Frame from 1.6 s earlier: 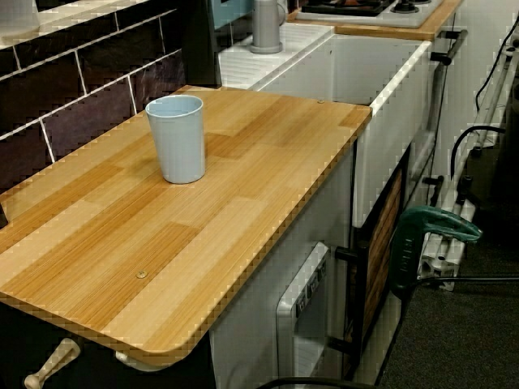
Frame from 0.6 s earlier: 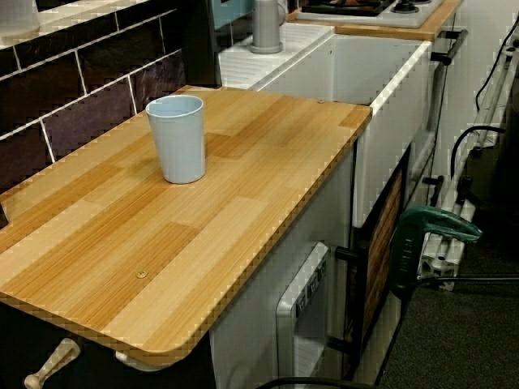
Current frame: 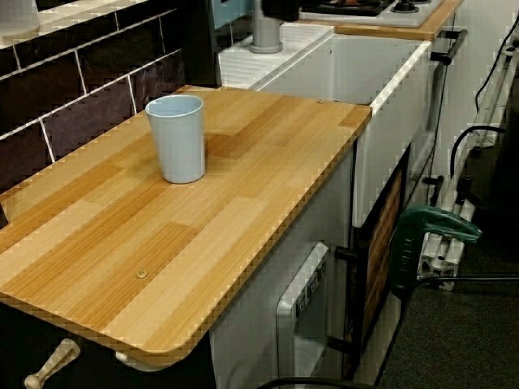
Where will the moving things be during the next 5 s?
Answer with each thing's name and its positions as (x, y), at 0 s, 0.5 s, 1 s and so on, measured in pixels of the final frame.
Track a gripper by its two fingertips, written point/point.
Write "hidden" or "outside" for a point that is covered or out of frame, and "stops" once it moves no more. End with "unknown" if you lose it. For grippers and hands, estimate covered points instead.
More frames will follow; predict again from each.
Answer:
light blue plastic cup: (178, 138) (178, 138) (178, 138) (178, 138) (178, 138) (178, 138) (175, 138) (173, 138) (167, 138) (157, 138) (147, 137)
black robot gripper: (281, 19)/(307, 6) (241, 38)/(269, 24) (200, 56)/(231, 43) (168, 75)/(200, 62) (169, 95)/(200, 80) (170, 116)/(200, 98) (167, 122)/(195, 104) (163, 124)/(189, 107) (158, 124)/(181, 108) (150, 120)/(169, 107) (143, 115)/(158, 105)

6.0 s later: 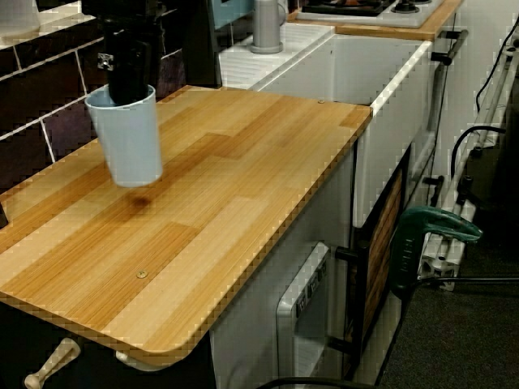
light blue plastic cup: (127, 135) (108, 152) (88, 168) (68, 184) (74, 192) (86, 198) (88, 204) stops
black robot gripper: (128, 107)/(135, 102) (109, 121)/(116, 116) (90, 136)/(98, 129) (71, 150)/(80, 143) (74, 158)/(83, 150) (83, 163)/(92, 155) (81, 176)/(111, 149) (90, 151)/(121, 124) (79, 132)/(113, 105) (40, 123)/(78, 92) (35, 146)/(74, 113)

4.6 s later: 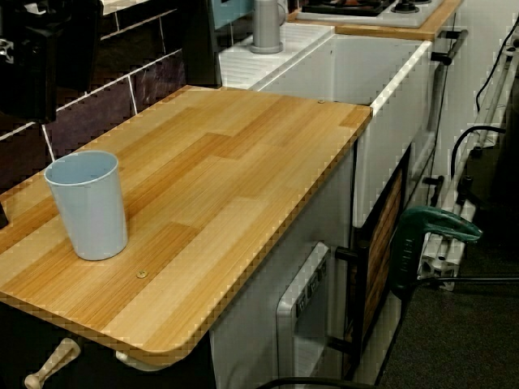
light blue plastic cup: (88, 204) (88, 204) (88, 204) (88, 204) (88, 204) (88, 204) (93, 209) (110, 174) (126, 138) (153, 111) (187, 89)
black robot gripper: (32, 121)/(71, 90) (35, 152)/(75, 119) (39, 183)/(79, 148) (43, 201)/(83, 166) (48, 212)/(87, 176) (56, 227)/(94, 190) (71, 226)/(84, 213) (89, 186)/(99, 175) (107, 145)/(115, 137) (136, 115)/(143, 109) (172, 92)/(179, 87)

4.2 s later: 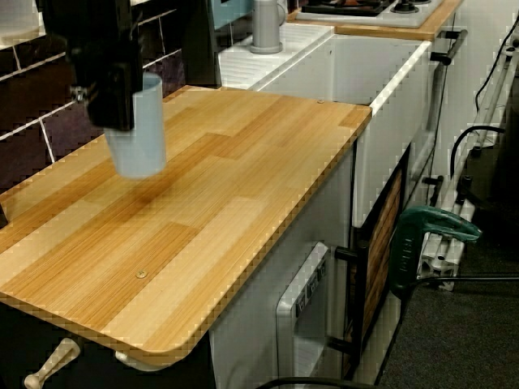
light blue plastic cup: (133, 124) (167, 102) (201, 81) (226, 72) (236, 90) (243, 108) (246, 108) (249, 108) stops
black robot gripper: (114, 129)/(122, 122) (150, 106)/(157, 100) (187, 83)/(193, 78) (215, 74)/(220, 70) (226, 87)/(232, 83) (232, 97)/(239, 91) (226, 82)/(239, 69) (220, 68)/(239, 48) (212, 73)/(235, 49) (202, 109)/(228, 84) (195, 136)/(223, 110)

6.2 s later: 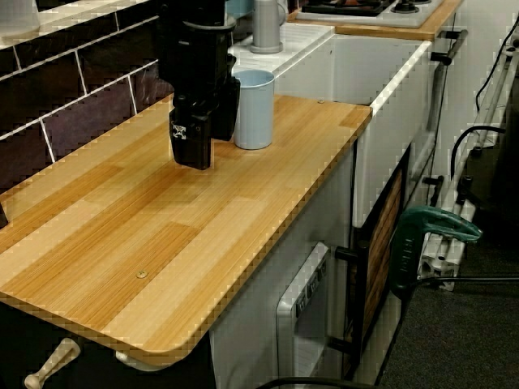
light blue plastic cup: (251, 109) (253, 107) (255, 105) (258, 94) (260, 84) (237, 86) (218, 90) (227, 89) (253, 84) (253, 84) (272, 82)
black robot gripper: (194, 168)/(220, 140) (199, 164)/(225, 138) (205, 160)/(231, 135) (231, 136)/(254, 112) (256, 112)/(277, 89) (256, 103)/(279, 79) (219, 80)/(248, 57) (200, 74)/(237, 52) (193, 79)/(238, 57) (202, 84)/(248, 60) (209, 85)/(255, 62)

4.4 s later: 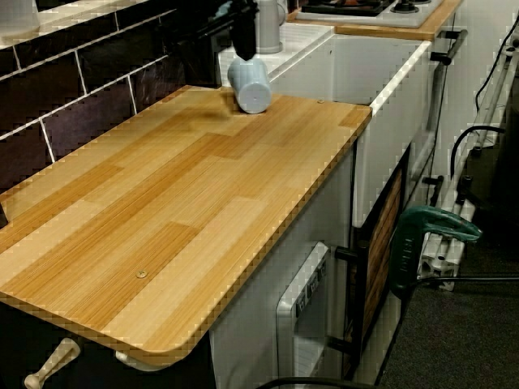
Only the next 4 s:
light blue plastic cup: (250, 84) (268, 82) (286, 80) (293, 80) (299, 80) (306, 80) (307, 85) (306, 89) hidden
black robot gripper: (200, 83)/(247, 59) (207, 85)/(254, 61) (214, 87)/(261, 63) (240, 94)/(284, 73) (266, 101)/(307, 82) (292, 108)/(330, 91) (301, 100)/(338, 85) (304, 88)/(342, 73) (301, 74)/(340, 59)

